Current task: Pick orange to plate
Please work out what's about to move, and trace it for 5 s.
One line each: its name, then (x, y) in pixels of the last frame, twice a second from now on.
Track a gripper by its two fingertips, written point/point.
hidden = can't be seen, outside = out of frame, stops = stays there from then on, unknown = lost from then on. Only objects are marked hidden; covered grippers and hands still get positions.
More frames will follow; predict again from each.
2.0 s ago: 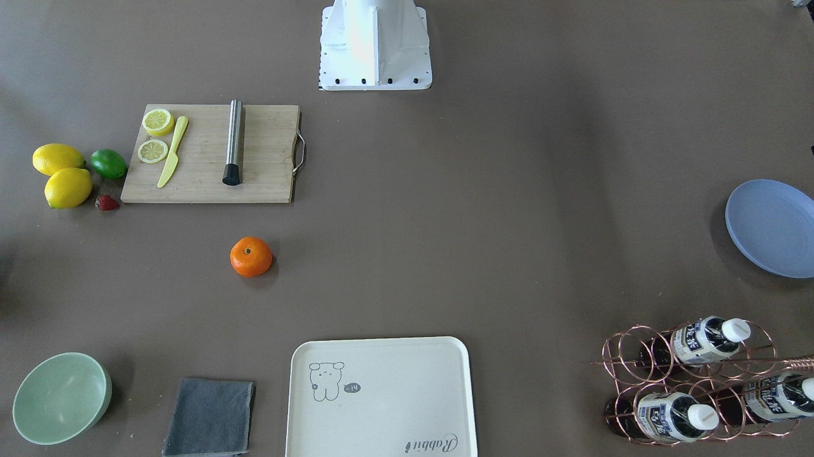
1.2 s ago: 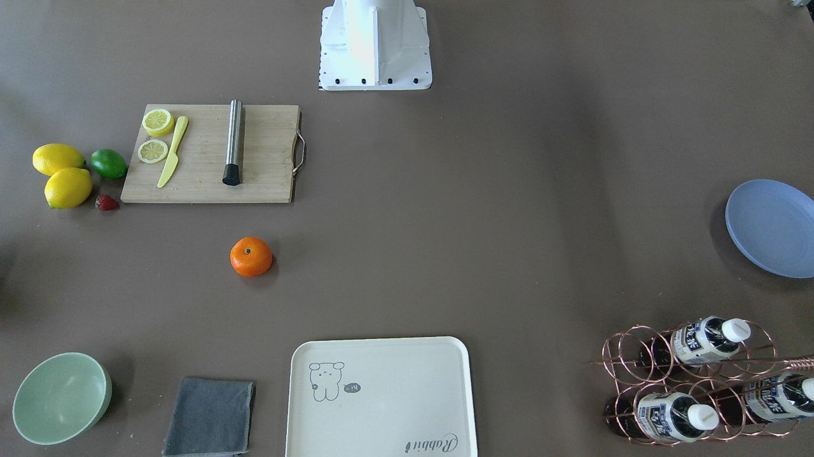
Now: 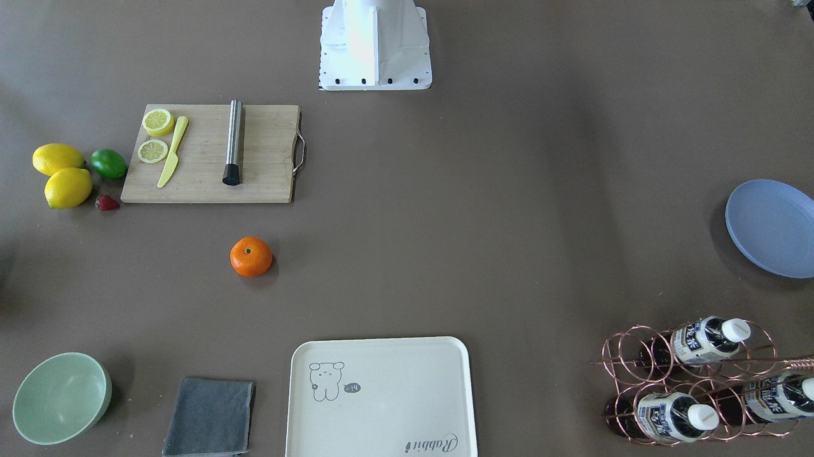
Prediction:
blue plate: (783, 228) (783, 228) (783, 228) (783, 228) (783, 228) (783, 228) (783, 228) (783, 228) (779, 232) (772, 236) (765, 241)
robot's left gripper: outside outside outside outside outside outside outside outside outside/(811, 222) outside outside

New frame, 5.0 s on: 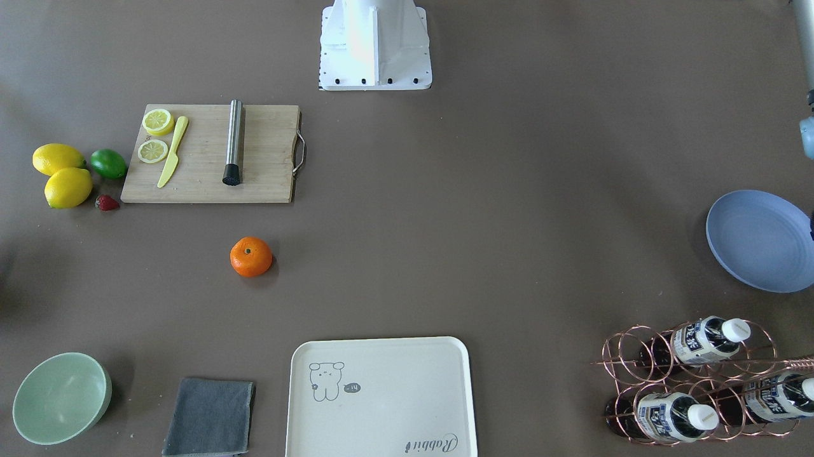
blue plate: (764, 241) (658, 231) (552, 222) (446, 212) (400, 200) (391, 195) (385, 190) stops
orange: (251, 256) (251, 256) (251, 256) (251, 256) (251, 256) (251, 256) (251, 256) (253, 255) (265, 248) (309, 222) (357, 193)
robot's left gripper: outside (740, 232)/(738, 232) (586, 201)/(584, 201) (478, 182)/(476, 183) (441, 175)/(439, 176) (431, 168)/(429, 169) (428, 165)/(426, 165) (432, 163)/(422, 166) (440, 158)/(413, 164) (483, 166)/(454, 172) (566, 192)/(529, 197)
robot's right gripper: outside outside (67, 200)/(13, 222) (180, 209)/(128, 227) (247, 209)/(199, 225) (264, 230)/(217, 244) (271, 248)/(224, 261) (274, 248)/(230, 261) (275, 247)/(239, 258) (322, 216)/(287, 227) (393, 171)/(360, 180)

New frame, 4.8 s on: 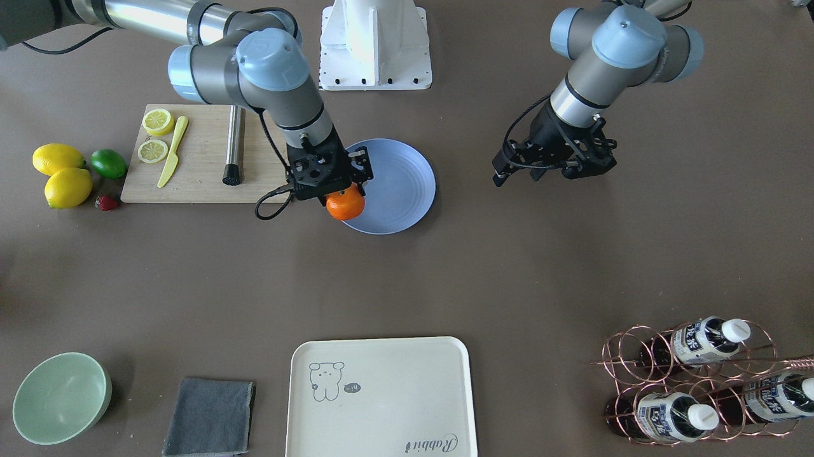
orange: (345, 202) (371, 184) (386, 174) (382, 178) stops
robot's left gripper: (535, 180)/(501, 185) (580, 197)/(543, 202) (586, 196)/(548, 202) (585, 196)/(547, 202) (592, 196)/(553, 201) (689, 193)/(644, 194) outside/(786, 154) outside outside stops
robot's right gripper: (365, 192)/(331, 201) (401, 166)/(369, 174) (403, 173)/(371, 181) (398, 177)/(365, 183) (389, 178)/(345, 186) (255, 195)/(201, 206) (21, 201)/outside outside outside stops

